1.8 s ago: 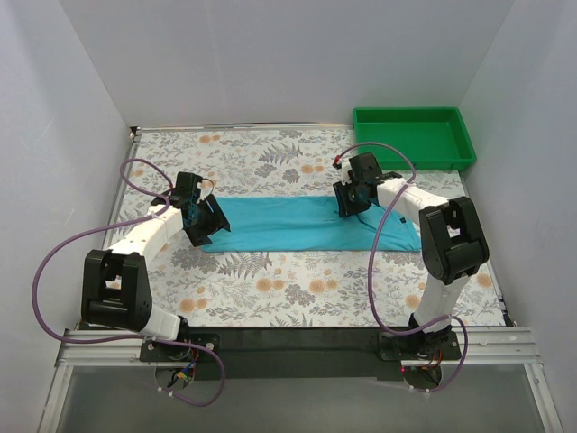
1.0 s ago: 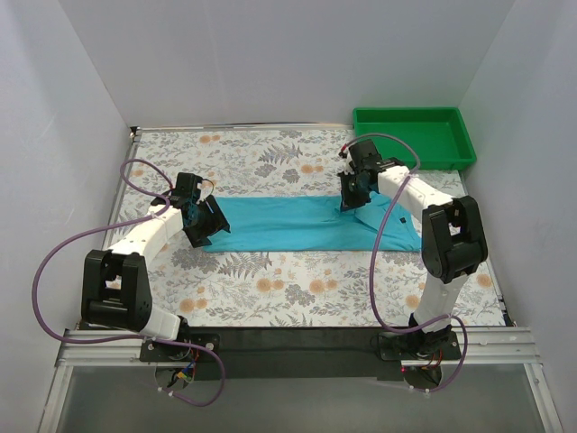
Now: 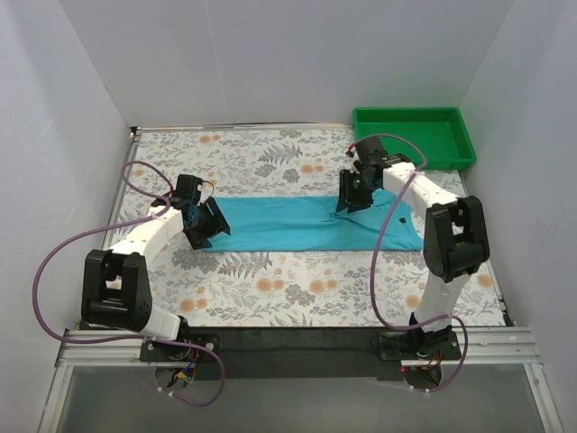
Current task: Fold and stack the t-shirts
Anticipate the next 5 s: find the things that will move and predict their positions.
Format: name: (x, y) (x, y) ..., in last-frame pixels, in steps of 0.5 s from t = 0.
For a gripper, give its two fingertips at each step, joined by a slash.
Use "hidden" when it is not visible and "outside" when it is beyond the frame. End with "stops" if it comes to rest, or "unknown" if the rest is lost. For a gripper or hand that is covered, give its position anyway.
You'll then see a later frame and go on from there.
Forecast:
turquoise t-shirt: (315, 223) (317, 222) (317, 222) (317, 222) (313, 223) (290, 230) (276, 234) stops
robot's left gripper: (211, 245)/(229, 233) (215, 245)/(230, 235) (213, 252)/(226, 240) (250, 210)/(269, 198) (301, 217)/(318, 208) (271, 228)/(285, 217) (252, 228)/(268, 217) (280, 225)/(292, 218) (287, 223)/(298, 217) (290, 224)/(296, 221) (291, 223)/(294, 222)
robot's right gripper: (338, 210)/(348, 211) (376, 235)/(382, 238) (391, 230)/(397, 235) (388, 213)/(395, 218) (386, 214)/(392, 219) (375, 217)/(382, 222) (347, 217)/(354, 221) (340, 222)/(347, 225) (337, 226)/(343, 229) (337, 230)/(342, 233) (336, 232)/(341, 235)

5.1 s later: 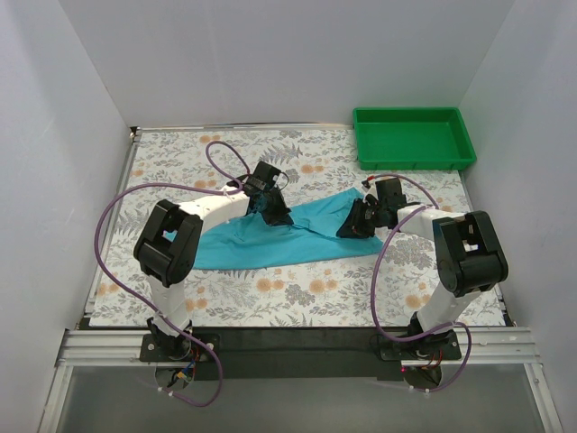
turquoise t-shirt: (276, 234) (276, 234) (276, 234) (276, 234) (276, 234) (276, 234) (276, 234) (279, 232) (279, 232) (274, 223) (267, 212)
robot's left gripper: (291, 223)/(294, 222) (287, 218)/(290, 216) (285, 218)/(288, 217) (287, 223)/(290, 222) (282, 232)/(294, 228) (240, 213)/(254, 206) (195, 237)/(204, 227) (190, 245)/(200, 232) (179, 227)/(199, 208) (189, 251)/(208, 234) (202, 262)/(219, 242)
robot's right gripper: (336, 233)/(340, 235) (339, 225)/(340, 225) (343, 211)/(344, 211) (348, 215)/(349, 215) (351, 235)/(355, 236) (347, 205)/(353, 207) (348, 209)/(354, 211) (368, 203)/(375, 205) (361, 213)/(370, 215) (361, 233)/(369, 235) (347, 175)/(355, 176)

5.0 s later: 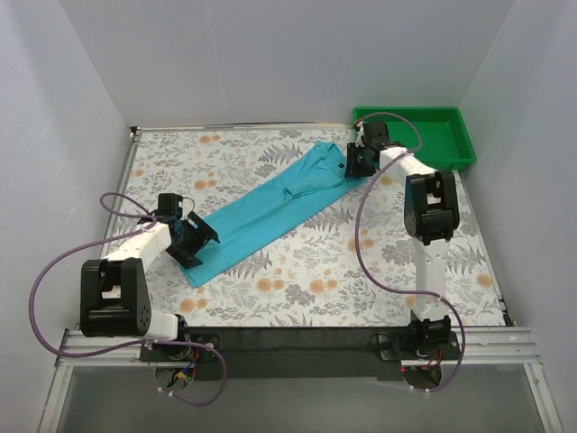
turquoise t-shirt: (267, 212) (267, 212) (269, 215) (279, 230) (281, 251) (281, 251) (291, 216) stops
robot's left gripper: (202, 262)/(219, 242) (193, 242)/(216, 225) (198, 256)/(221, 242) (227, 283)/(250, 269) (248, 317)/(274, 306) (242, 260)/(267, 246) (241, 257)/(268, 241) (228, 265)/(257, 252) (226, 280)/(248, 270) (223, 284)/(246, 275) (227, 288)/(250, 278)
robot's right gripper: (346, 175)/(355, 176) (335, 179)/(346, 178) (341, 215)/(353, 214) (337, 215)/(350, 214) (324, 203)/(336, 204) (317, 201)/(327, 202) (307, 167)/(318, 163) (317, 174)/(328, 171) (277, 276)/(282, 273) (278, 304)/(282, 302) (291, 297)/(306, 295)

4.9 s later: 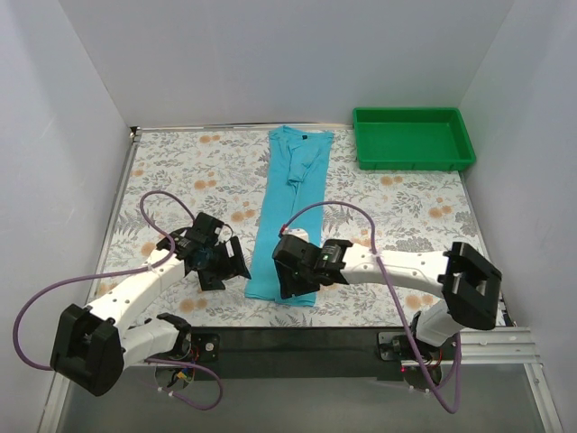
turquoise t-shirt: (291, 216) (291, 216) (291, 216) (291, 216) (291, 218) (291, 216) (293, 204) (293, 198) stops
robot's left gripper: (225, 287)/(250, 277) (234, 292)/(254, 285) (237, 295)/(256, 289) (241, 296)/(257, 292) (247, 297)/(250, 296) (242, 304)/(246, 303) (257, 224)/(260, 223) (262, 212)/(265, 211) (261, 206)/(264, 205) (260, 211)/(263, 210) (248, 211)/(267, 204)
robot's right gripper: (283, 295)/(298, 292) (309, 305)/(321, 305) (310, 298)/(321, 300) (306, 299)/(316, 300) (308, 304)/(309, 304) (306, 308)/(307, 308) (310, 222)/(310, 222) (322, 216)/(323, 216) (323, 210)/(324, 209) (324, 212)/(324, 212) (319, 212)/(329, 209)

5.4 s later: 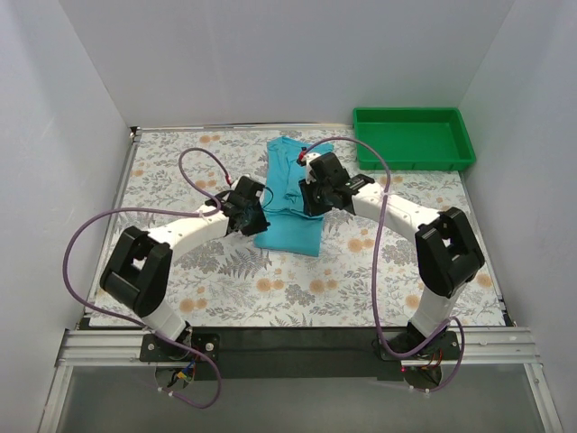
turquoise t-shirt: (293, 197) (293, 197) (292, 198) (291, 204) (288, 216) (285, 226) stops
robot's left gripper: (262, 229)/(266, 227) (261, 243)/(264, 242) (261, 244)/(264, 243) (261, 272)/(265, 270) (262, 267)/(265, 265) (259, 281)/(262, 280) (259, 282)/(262, 281) (238, 274)/(257, 266) (240, 282)/(262, 275) (243, 283)/(265, 277) (243, 285)/(265, 279)
robot's right gripper: (305, 211)/(309, 210) (298, 221)/(302, 220) (308, 181)/(316, 180) (309, 228)/(321, 227) (281, 261)/(284, 261) (279, 283)/(280, 283) (304, 282)/(304, 282) (305, 268)/(311, 267) (316, 273)/(330, 271) (321, 280)/(331, 279) (320, 281)/(321, 281)

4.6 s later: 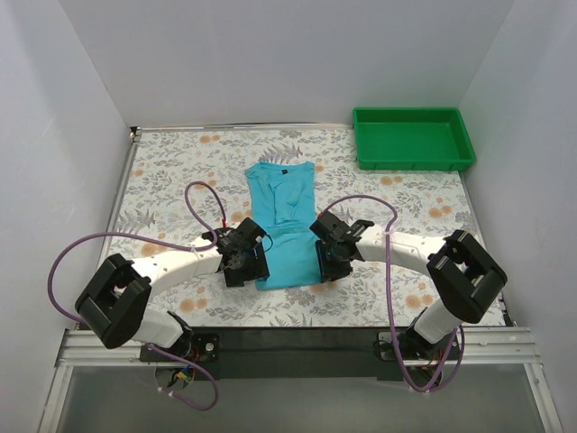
robot's left gripper: (243, 284)/(265, 278) (243, 285)/(265, 279) (246, 287)/(265, 283) (264, 285)/(268, 285) (255, 306)/(259, 305) (260, 291)/(264, 290) (247, 239)/(250, 237) (245, 225)/(248, 223) (243, 222)/(246, 220) (233, 218)/(252, 211) (238, 218)/(251, 216)
robot's right gripper: (322, 280)/(331, 279) (320, 281)/(321, 281) (320, 281)/(321, 281) (320, 281)/(321, 281) (325, 301)/(326, 301) (319, 271)/(319, 270) (306, 207)/(307, 207) (305, 196)/(306, 196) (304, 199)/(305, 199) (304, 198)/(316, 194) (290, 199)/(298, 194)

